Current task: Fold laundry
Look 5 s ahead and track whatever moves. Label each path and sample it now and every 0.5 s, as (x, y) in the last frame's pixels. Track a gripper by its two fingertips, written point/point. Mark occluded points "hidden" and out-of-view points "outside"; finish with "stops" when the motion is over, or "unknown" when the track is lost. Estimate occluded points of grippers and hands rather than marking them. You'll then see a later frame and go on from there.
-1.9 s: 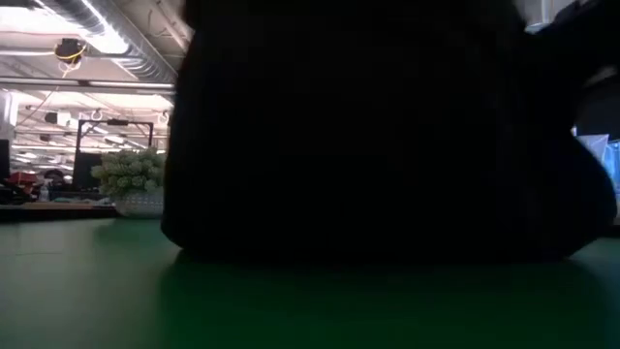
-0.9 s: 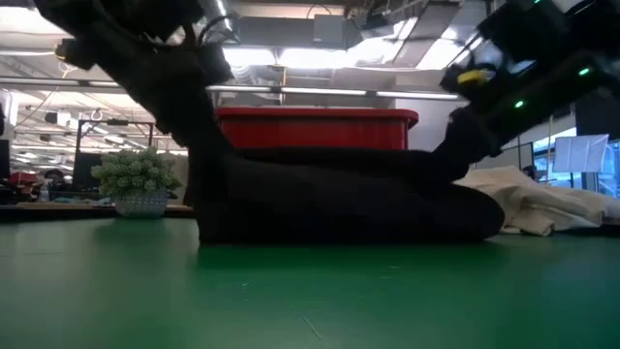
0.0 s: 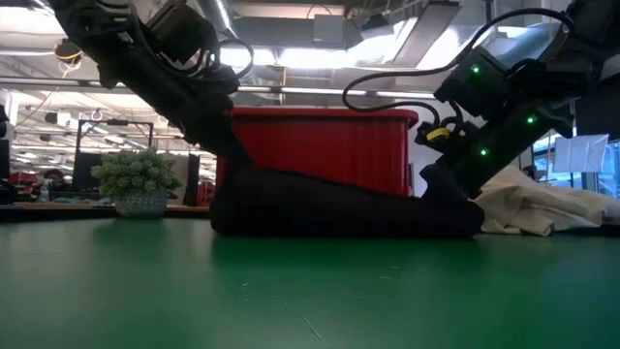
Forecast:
left gripper: (249, 171)/(255, 167) (264, 145)/(267, 142) (266, 170)/(270, 167) (260, 198)/(266, 194) (251, 213)/(258, 209) (276, 150)/(280, 147) (292, 125)/(296, 122) stops
right gripper: (418, 207)/(424, 209) (410, 202)/(417, 205) (410, 184)/(415, 187) (419, 187)/(425, 191) (430, 209)/(437, 213) (414, 174)/(419, 178) (408, 136)/(412, 141) (405, 127)/(409, 132) (402, 128)/(406, 133) (398, 137)/(402, 142) (398, 137)/(402, 142)

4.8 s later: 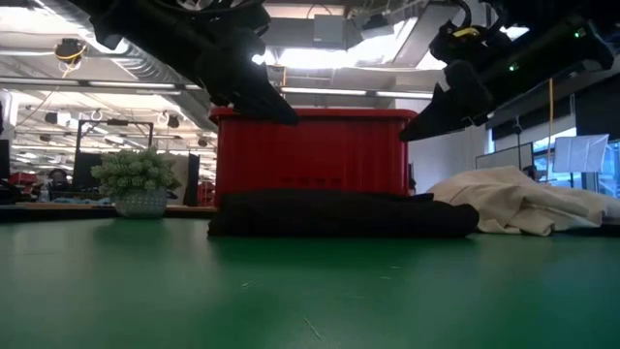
black garment: (341, 213) (341, 213) (341, 213) (341, 213) (341, 213) (341, 213) (341, 213) (341, 213) (350, 214) (370, 217) (391, 220)
left gripper: (295, 125)/(299, 121) (295, 125)/(299, 121) (295, 125)/(299, 121) (295, 125)/(299, 121) (294, 127)/(298, 123) (288, 116)/(291, 111) (273, 73)/(276, 66) (242, 88)/(246, 83) (245, 107)/(249, 103) (244, 108)/(248, 103) (238, 100)/(243, 95)
right gripper: (398, 137)/(402, 142) (398, 137)/(402, 142) (398, 137)/(402, 142) (397, 135)/(401, 140) (395, 130)/(399, 136) (386, 129)/(389, 135) (363, 137)/(367, 142) (366, 174)/(371, 178) (388, 206)/(395, 208) (405, 203)/(413, 206) (401, 182)/(408, 186)

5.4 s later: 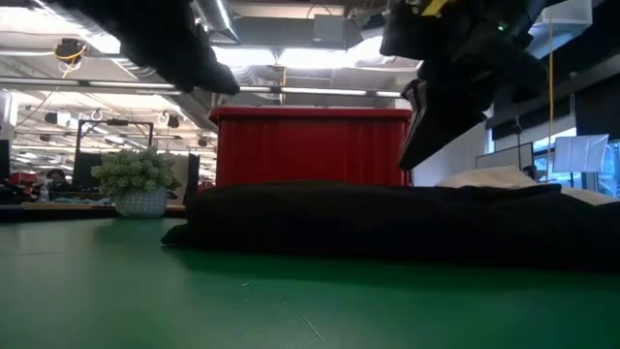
black garment: (407, 223) (407, 223) (421, 223) (455, 229) (455, 229) (459, 230) (480, 234) (484, 233) (546, 228) (565, 226) (569, 225)
left gripper: (234, 95)/(239, 89) (238, 171)/(245, 163) (258, 200)/(265, 195) (269, 204)/(275, 199) (274, 114)/(279, 108) (272, 61)/(278, 53) (272, 43)/(278, 35) (272, 40)/(277, 30) (271, 51)/(275, 42) (271, 60)/(276, 51) (270, 66)/(276, 57)
right gripper: (398, 166)/(405, 171) (426, 178)/(432, 181) (480, 213)/(489, 217) (581, 223)/(593, 227) (447, 149)/(453, 153) (411, 183)/(417, 187) (533, 220)/(543, 224) (438, 150)/(445, 156) (543, 216)/(553, 220) (505, 164)/(514, 169) (516, 252)/(528, 257)

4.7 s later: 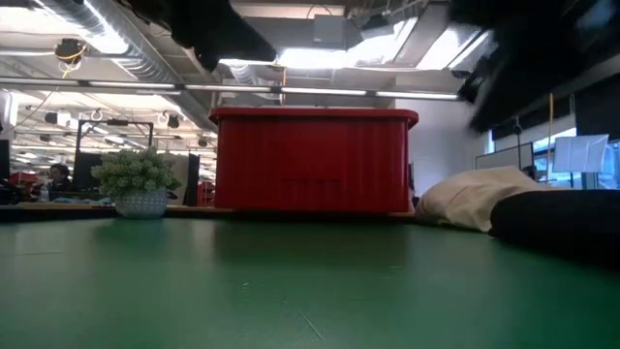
black garment: (567, 225) (576, 223) (587, 220) stops
left gripper: (271, 63)/(277, 54) (269, 62)/(274, 53) (267, 57)/(272, 48) (272, 51)/(278, 42) (281, 27)/(286, 19) (288, 48)/(291, 43) (274, 85)/(277, 80) (266, 111)/(270, 106) (258, 135)/(261, 126) (262, 136)/(263, 130) (263, 136)/(265, 130)
right gripper: (469, 127)/(478, 133) (545, 217)/(555, 224) (572, 191)/(581, 199) (524, 197)/(535, 201) (467, 116)/(473, 120) (396, 57)/(401, 61) (375, 78)/(380, 82) (360, 77)/(364, 82) (351, 73)/(355, 77) (347, 81)/(351, 85) (347, 92)/(351, 96)

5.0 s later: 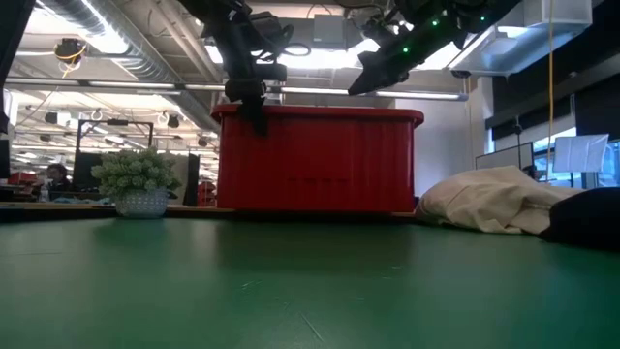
red plastic bin: (317, 158) (318, 158) (318, 158) (318, 157) (318, 157) (322, 157) (326, 156) (330, 156) stops
right gripper: (347, 92)/(351, 96) (348, 95)/(352, 99) (348, 93)/(352, 97) (349, 91)/(353, 95) (350, 89)/(354, 93) (358, 105)/(364, 109) (366, 121)/(374, 125) (370, 130)/(381, 133) (367, 142)/(376, 144) (354, 117)/(359, 120) (336, 71)/(342, 74)

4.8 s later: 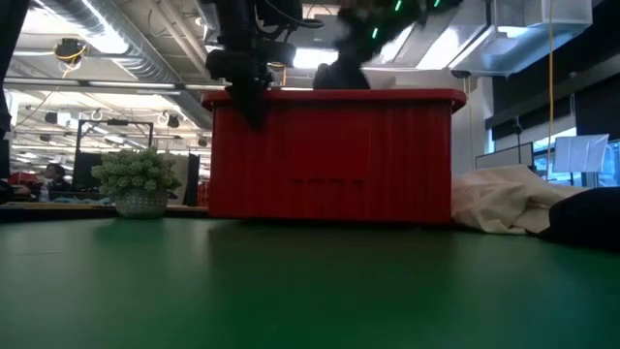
red plastic bin: (331, 154) (333, 154) (329, 155) (312, 158) stops
dark green garment: (341, 107) (372, 73) (393, 62) (414, 64) (457, 84) (493, 115) (511, 154) (518, 166) (515, 159) (509, 154) (501, 148)
left gripper: (257, 130)/(261, 124) (263, 129)/(267, 123) (272, 131)/(275, 125) (262, 137)/(265, 131) (259, 137)/(262, 132) (258, 138)/(261, 132) (258, 138)/(261, 132) (258, 137)/(262, 129) (270, 114)/(275, 107) (294, 92)/(303, 79) (321, 80)/(338, 55)
right gripper: (336, 71)/(342, 74) outside outside outside (528, 15)/(535, 18) (552, 18)/(559, 21) (552, 33)/(559, 37) (541, 39)/(547, 43) (528, 39)/(535, 43) (512, 33)/(519, 37) (490, 24)/(497, 28)

